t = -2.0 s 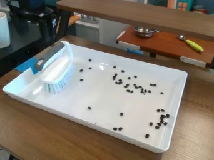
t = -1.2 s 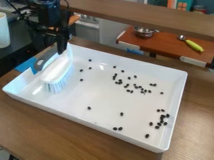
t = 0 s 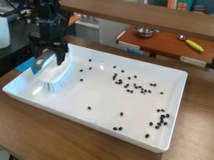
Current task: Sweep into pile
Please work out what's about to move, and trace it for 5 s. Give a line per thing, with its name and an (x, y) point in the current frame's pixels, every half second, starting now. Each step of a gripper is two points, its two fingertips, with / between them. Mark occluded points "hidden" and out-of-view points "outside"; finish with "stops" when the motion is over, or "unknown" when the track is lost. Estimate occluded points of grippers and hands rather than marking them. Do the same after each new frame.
white scrub brush with gray handle: (55, 67) (54, 67) (59, 67) (73, 70) (95, 77) (121, 85) (148, 95) (139, 83) (112, 71) (92, 75) (84, 82)
black beans: (135, 97) (135, 97) (136, 97) (136, 97) (137, 97) (142, 99) (152, 103) (156, 104) stops
black robot gripper: (37, 59)/(59, 65) (42, 59)/(57, 64) (50, 60)/(63, 64) (64, 63)/(77, 68) (87, 70)/(100, 74) (113, 76)/(128, 81) (140, 85)/(157, 90) (130, 74)/(147, 78) (100, 62)/(116, 66) (82, 67)/(96, 72) (77, 74)/(89, 80)

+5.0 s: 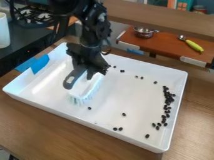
white scrub brush with gray handle: (84, 82) (87, 91) (101, 98) (117, 102) (132, 106) (139, 103) (119, 74) (84, 63) (77, 60) (77, 60) (86, 62)
black beans: (156, 104) (156, 104) (157, 104) (159, 104) (160, 105) stops
black robot gripper: (77, 74)/(89, 80) (79, 81)/(92, 87) (93, 86)/(107, 93) (110, 89)/(125, 96) (125, 93)/(141, 100) (131, 90)/(148, 97) (108, 64)/(124, 68) (75, 53)/(88, 57) (68, 52)/(81, 56) (69, 53)/(82, 57) (78, 55)/(91, 59)

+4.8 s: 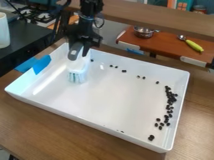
white scrub brush with gray handle: (79, 60) (96, 65) (111, 70) (124, 74) (137, 78) (141, 82) (154, 89) (153, 85) (124, 55) (83, 62) (73, 71)
black beans: (162, 105) (162, 105) (163, 105) (164, 105) (165, 105) (165, 105) (167, 106) stops
black robot gripper: (71, 53)/(84, 56) (88, 57)/(102, 62) (104, 62)/(118, 67) (118, 65)/(131, 71) (131, 69)/(145, 75) (134, 71)/(148, 77) (148, 77)/(162, 85) (145, 73)/(160, 80) (113, 45)/(127, 49) (73, 52)/(87, 56) (64, 61)/(77, 67)

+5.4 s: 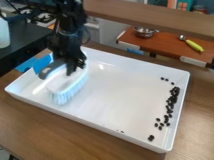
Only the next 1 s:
white scrub brush with gray handle: (65, 79) (69, 79) (73, 78)
black robot gripper: (57, 69)/(69, 75) (59, 62)/(75, 70) (60, 55)/(81, 64)

